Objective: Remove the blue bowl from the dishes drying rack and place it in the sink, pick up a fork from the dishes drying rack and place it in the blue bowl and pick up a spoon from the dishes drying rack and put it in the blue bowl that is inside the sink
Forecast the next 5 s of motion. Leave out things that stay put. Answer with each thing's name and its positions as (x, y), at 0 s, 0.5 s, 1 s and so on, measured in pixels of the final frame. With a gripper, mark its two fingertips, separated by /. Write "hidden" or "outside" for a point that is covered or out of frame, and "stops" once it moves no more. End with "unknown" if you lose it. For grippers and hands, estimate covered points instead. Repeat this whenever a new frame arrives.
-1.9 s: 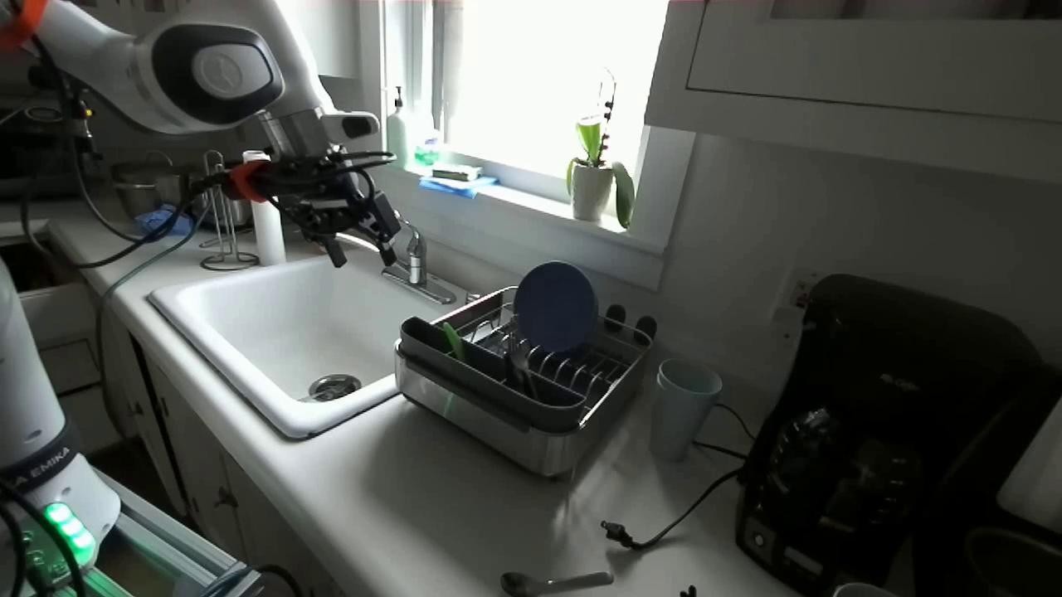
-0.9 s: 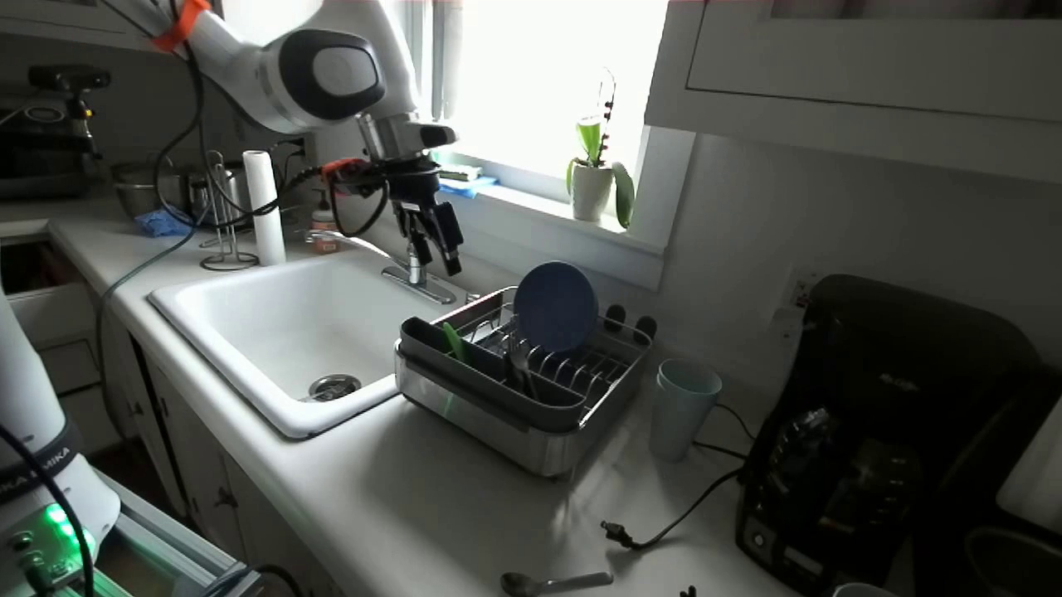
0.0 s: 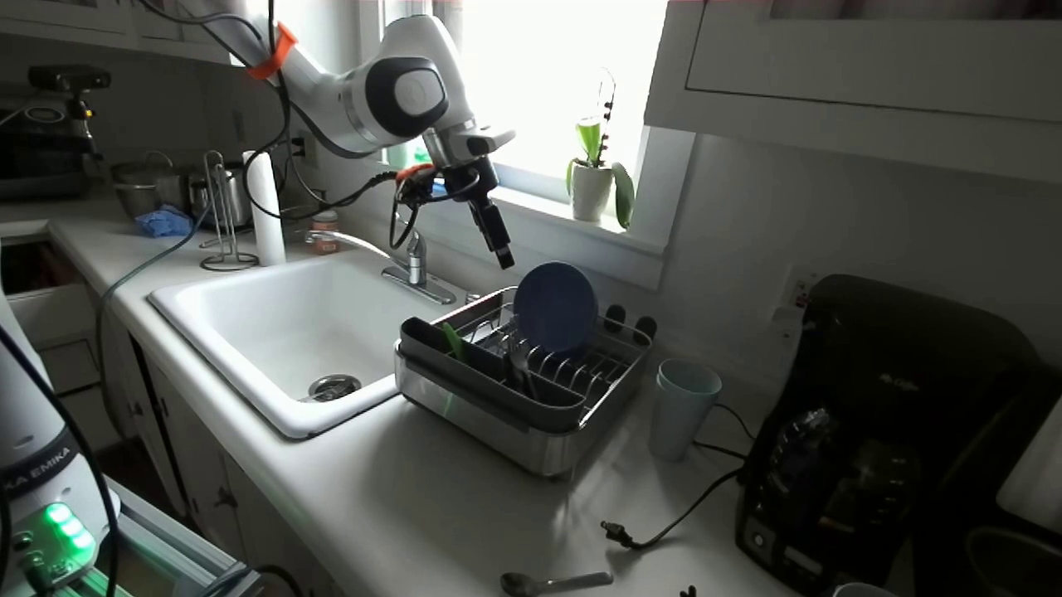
blue bowl: (556, 307) (556, 307) (556, 307) (556, 306) (555, 305) (565, 298) (569, 276) (527, 250) (498, 242) (481, 243) (437, 248)
gripper: (508, 265)/(496, 250) (531, 273)/(526, 255) (548, 276)/(540, 256) (553, 282)/(549, 260) (558, 277)/(557, 267) (562, 272)/(562, 271) (564, 258)/(564, 257) (519, 226)/(518, 225) (467, 223)/(466, 222) (467, 225)/(466, 224) (419, 222)/(417, 221)

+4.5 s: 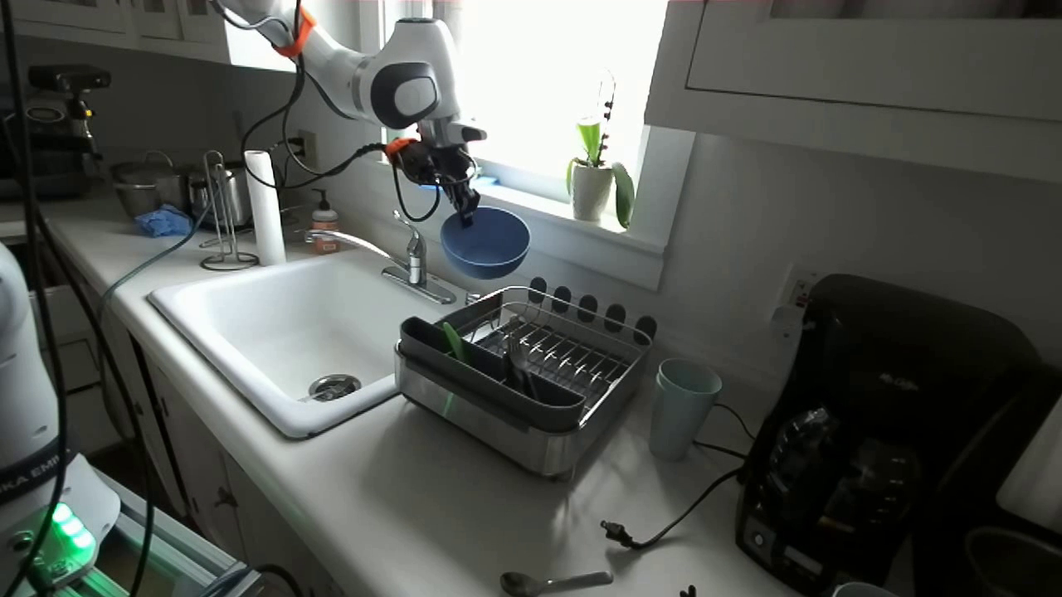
blue bowl: (484, 242) (440, 248) (414, 267) (403, 283) (386, 300) (368, 323) (373, 338) (370, 358) (373, 371) stops
gripper: (468, 225)/(467, 224) (423, 221)/(422, 220) (392, 251)/(391, 250) (390, 259)/(389, 258) (360, 281)/(359, 280) (347, 304)/(346, 303) (351, 317)/(350, 316) (344, 343)/(342, 342) (353, 358)/(352, 357) (364, 360)/(360, 358) (374, 371)/(356, 362)

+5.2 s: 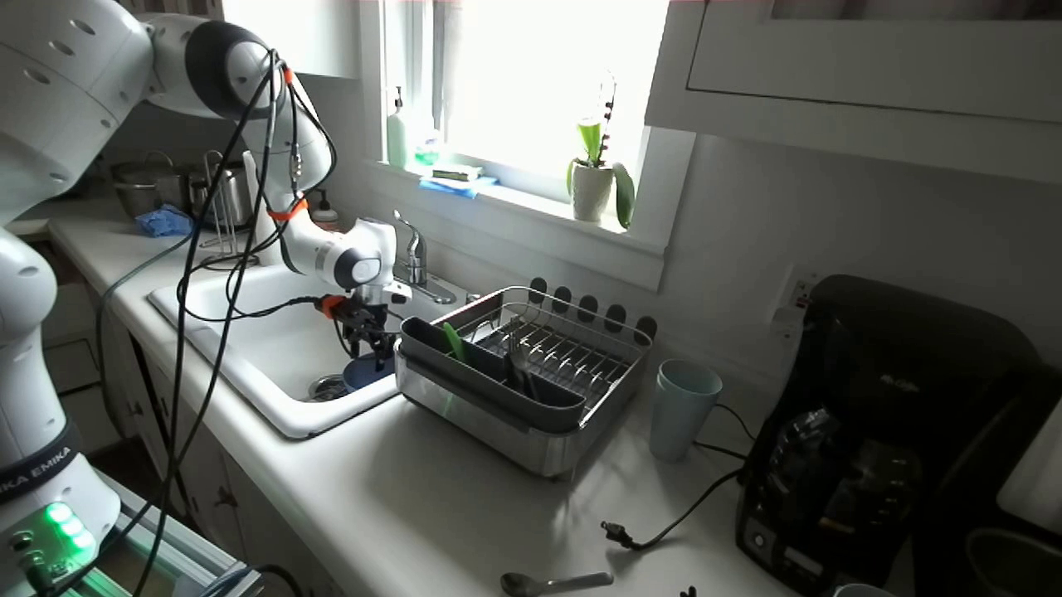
gripper: (379, 368)/(356, 356) (390, 348)/(364, 334) (395, 323)/(369, 308) (411, 305)/(382, 293) (413, 301)/(384, 289) (439, 295)/(402, 289) (473, 301)/(426, 295) (497, 313)/(447, 310) (505, 314)/(460, 311) (529, 320)/(486, 316) (524, 339)/(503, 336)

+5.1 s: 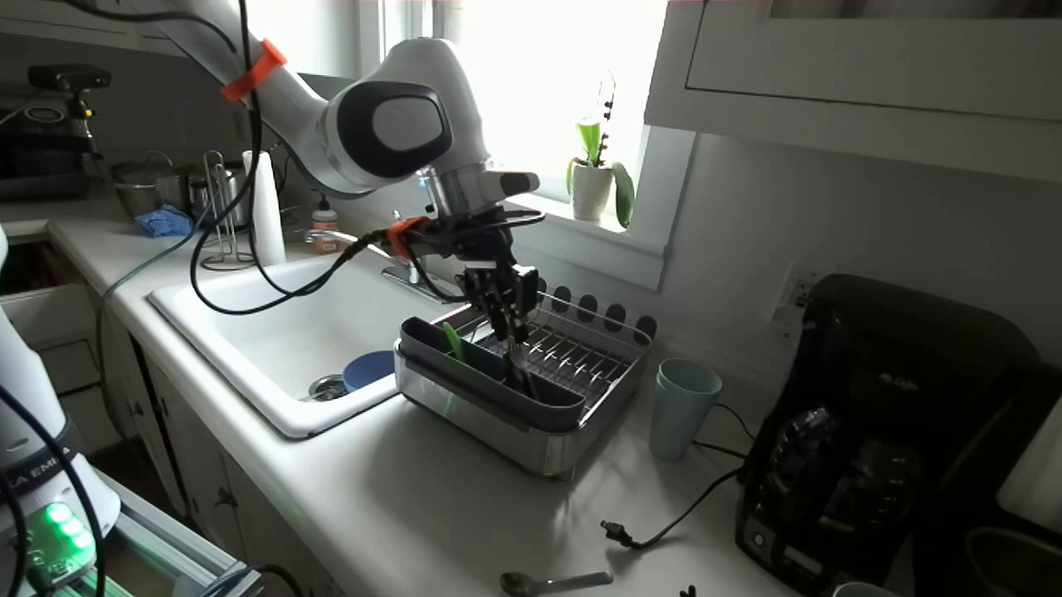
metal fork: (524, 371) (529, 374) (546, 363) (557, 297) (532, 246) (452, 221) (411, 237) (391, 259) (379, 279) (365, 315) (372, 341)
gripper: (522, 340)/(505, 337) (519, 340)/(516, 339) (527, 320)/(524, 321) (531, 252)/(528, 253) (501, 189)/(499, 190) (425, 185)/(422, 186) (379, 202)/(376, 203) (377, 217)/(375, 217) (356, 244)/(354, 244) (346, 282)/(344, 282) (358, 309)/(355, 309)

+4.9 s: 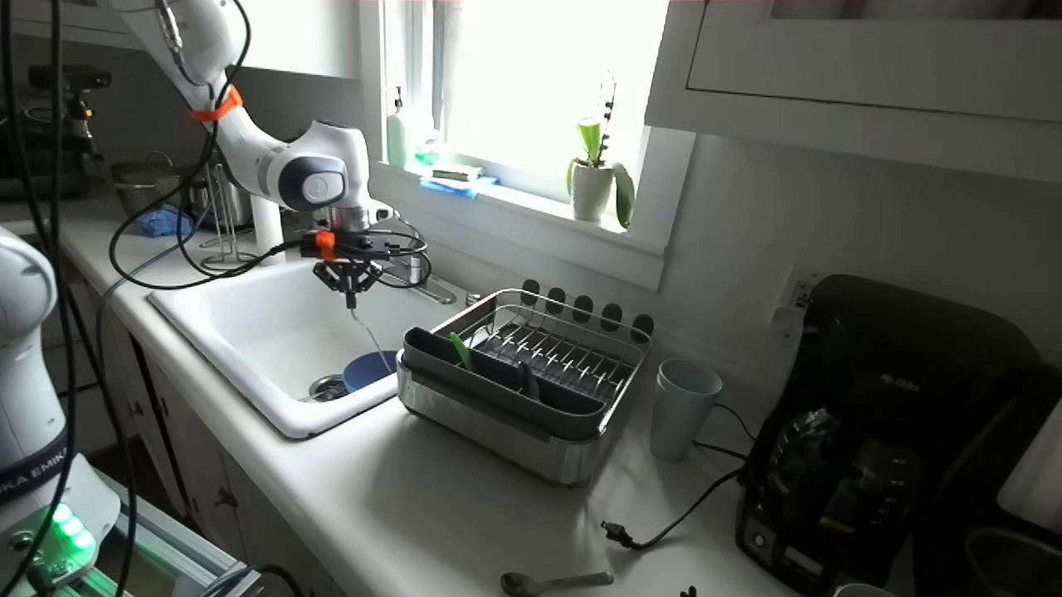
metal fork: (370, 338) (378, 348) (381, 351) (380, 352) (380, 352) (363, 362) (350, 368) stops
gripper: (354, 305)/(351, 305) (364, 316)/(362, 316) (370, 321)/(367, 321) (373, 323)/(362, 323) (368, 323)/(365, 323) (379, 324)/(354, 322) (387, 321)/(346, 318) (405, 314)/(364, 312) (439, 273)/(394, 272) (477, 263)/(425, 266) (481, 277)/(428, 276)

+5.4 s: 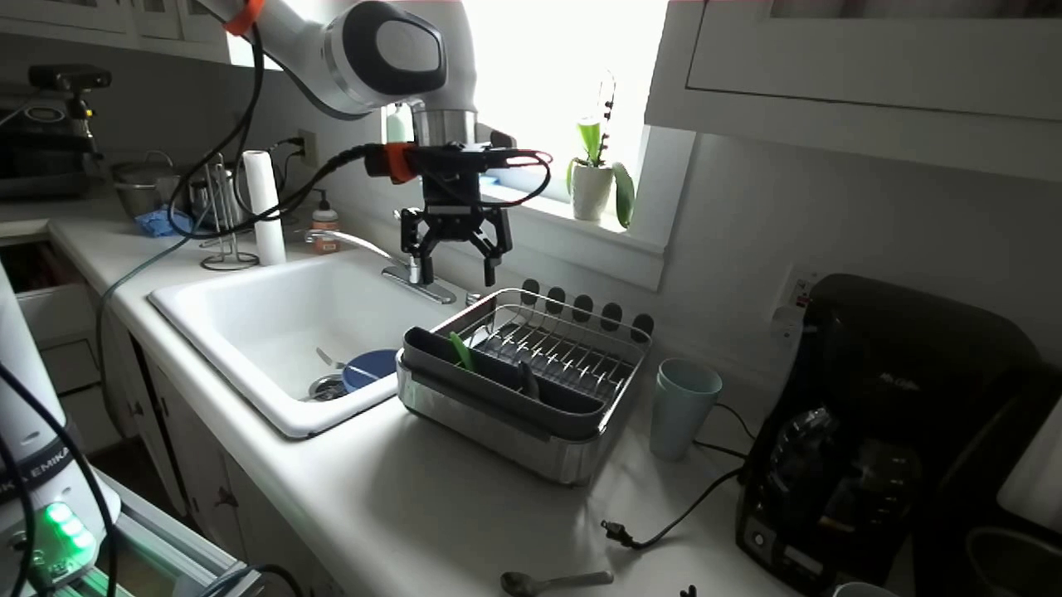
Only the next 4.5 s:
metal spoon: (534, 395) (534, 395) (534, 395) (534, 395) (549, 400) (559, 396) (571, 341) (544, 273) (496, 216) (418, 240)
gripper: (488, 285)/(431, 284) (522, 323)/(460, 321) (542, 347)/(483, 344) (537, 375)/(497, 372) (538, 378)/(531, 377) (544, 372)/(541, 372) (552, 322)/(549, 322) (542, 225)/(539, 226) (473, 186)/(470, 187) (398, 212)/(395, 212)

